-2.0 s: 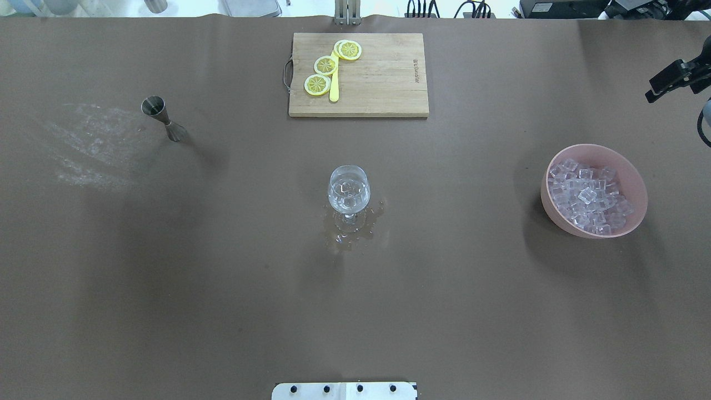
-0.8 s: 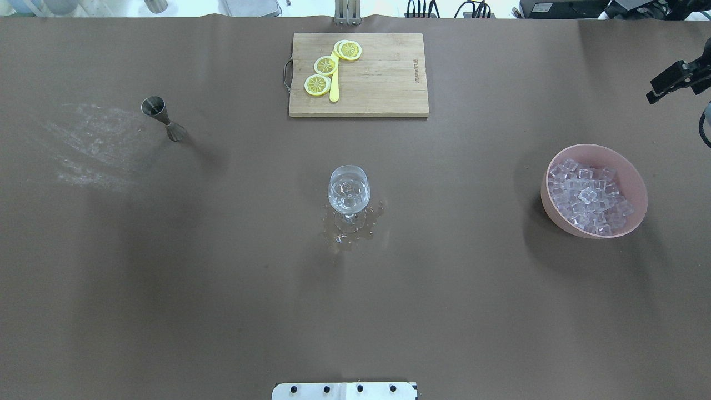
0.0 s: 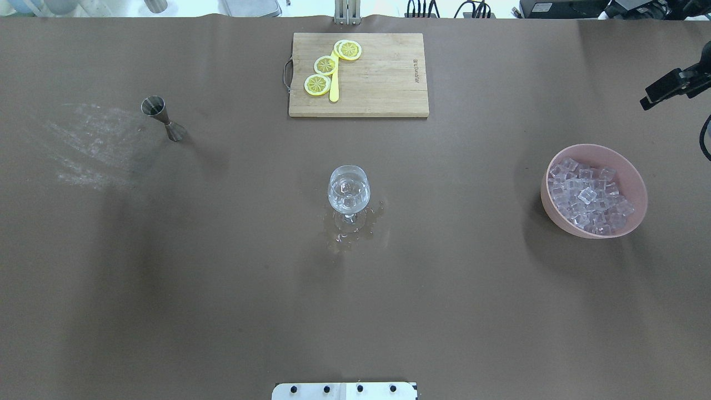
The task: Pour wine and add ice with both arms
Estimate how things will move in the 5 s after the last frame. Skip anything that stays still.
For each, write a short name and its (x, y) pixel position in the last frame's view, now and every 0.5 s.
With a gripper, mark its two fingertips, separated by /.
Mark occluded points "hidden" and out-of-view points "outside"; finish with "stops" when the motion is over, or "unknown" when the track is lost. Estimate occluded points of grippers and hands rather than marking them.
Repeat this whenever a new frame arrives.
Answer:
robot's left gripper: outside outside/(30, 89) (39, 82)/(73, 100) (73, 116)/(105, 133) (127, 126)/(158, 142) (135, 117)/(167, 133) (139, 105)/(173, 120) (141, 106)/(175, 121) (148, 106)/(180, 121) (153, 109)/(185, 123) (156, 110)/(187, 123)

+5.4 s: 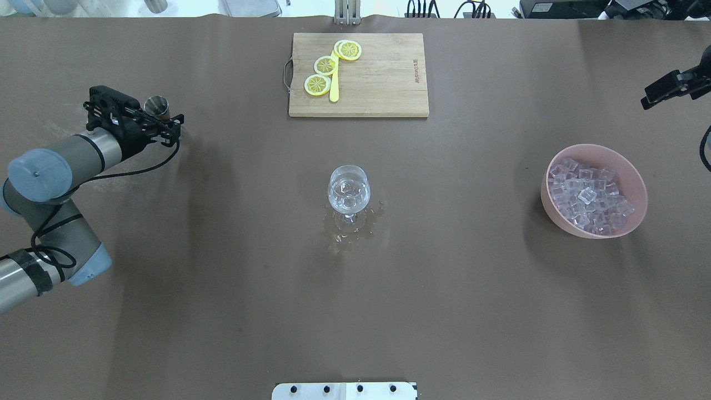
steel jigger: (166, 117) (177, 106) (190, 93) (208, 85) (255, 99) (273, 91) (281, 94) (301, 126) (319, 154) (330, 154) (332, 146)
robot's left gripper: (166, 111)/(185, 119) (180, 111)/(188, 114) (198, 92)/(206, 96) (218, 87)/(225, 92) (262, 101)/(269, 108) (280, 94)/(287, 102) (284, 94)/(291, 103) (298, 116)/(305, 126) (321, 150)/(327, 161) (325, 143)/(329, 154) (331, 130)/(334, 141)
robot's right gripper: (645, 104)/(690, 95) (646, 104)/(690, 94) (647, 100)/(692, 90) (663, 88)/(710, 79) (689, 91)/outside (702, 87)/outside (697, 86)/outside stops

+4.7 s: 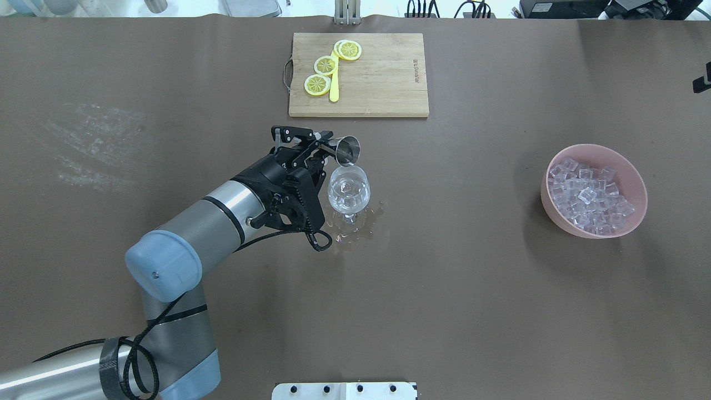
steel jigger: (334, 148) (330, 145) (327, 143) (325, 140) (321, 136) (320, 132) (322, 128) (315, 130) (266, 113) (186, 80) (139, 68)
robot's left gripper: (330, 134)/(333, 145) (328, 130)/(330, 140) (323, 128)/(325, 138) (323, 127)/(324, 137) (320, 122)/(319, 132) (319, 117)/(318, 126) (324, 115)/(321, 123) (325, 112)/(325, 122) (270, 108)/(278, 118) (178, 71)/(188, 77) (141, 70)/(150, 73)
robot's right gripper: (697, 87)/outside (696, 87)/outside (695, 87)/outside (694, 85)/outside (694, 85)/outside (693, 85)/outside (693, 85)/outside (693, 84)/outside (693, 83)/outside (690, 84)/outside (668, 94)/outside

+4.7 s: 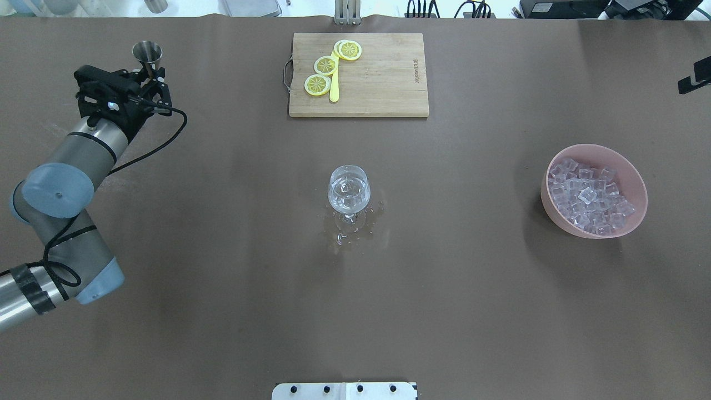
steel jigger: (150, 66) (129, 71) (108, 77) (93, 84) (99, 93) (102, 103) stops
robot's left gripper: (153, 67)/(164, 70) (128, 78)/(137, 79) (104, 78)/(113, 77) (95, 85)/(104, 85) (103, 94)/(112, 94) (97, 95)/(121, 95) (88, 102)/(126, 103) (66, 119)/(104, 120) (72, 142)/(106, 145) (10, 121)/(45, 121) outside/(7, 114)
robot's right gripper: (681, 88)/outside (657, 99)/(702, 99) (644, 105)/(689, 103) (642, 107)/(687, 105) (642, 107)/(687, 105) (642, 107)/(686, 105) (642, 106)/(686, 104) (641, 105)/(686, 103) (642, 106)/(687, 104) (638, 115)/(685, 114) (594, 167)/(640, 166)

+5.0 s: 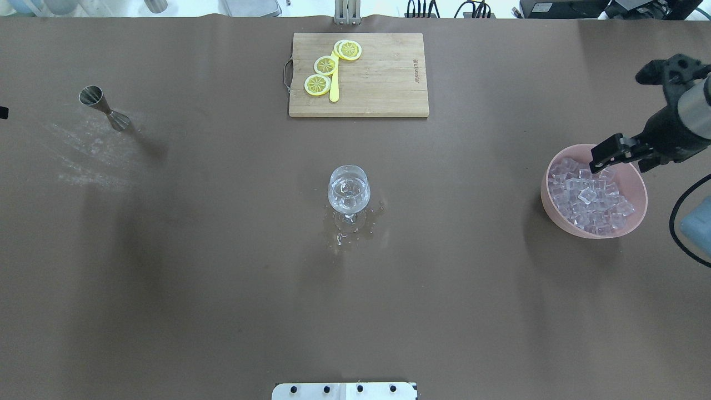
clear ice cube: (587, 196) (587, 196) (587, 196) (589, 196) (566, 193) (503, 182) (440, 172) (384, 167) (351, 178) (349, 192) (349, 194)
robot's left gripper: outside/(7, 114) outside/(6, 105) outside/(8, 99) outside/(2, 93) outside outside outside outside outside outside outside
robot's right gripper: (592, 169)/(638, 168) (578, 197)/(617, 194) (576, 196)/(604, 194) (578, 196)/(601, 195) (580, 194)/(594, 193) (553, 152)/(568, 152) (452, 144)/(470, 148) (366, 169)/(384, 173) (341, 173)/(359, 176) (335, 159)/(375, 167) (433, 129)/(482, 132)

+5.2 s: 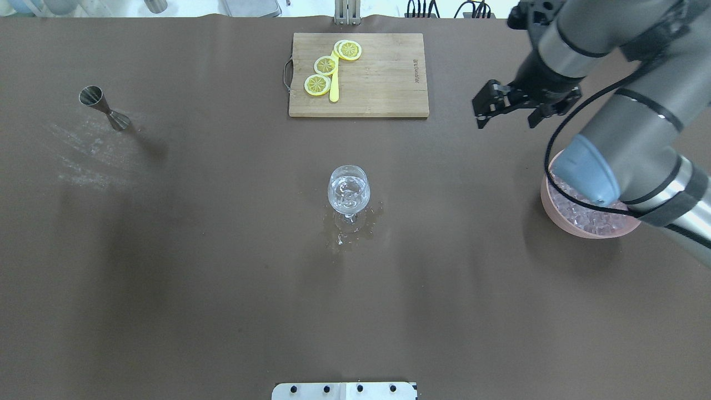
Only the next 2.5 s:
robot's right gripper: (483, 124)/(530, 123) (621, 120)/(665, 107) (692, 125)/outside (708, 135)/outside stops

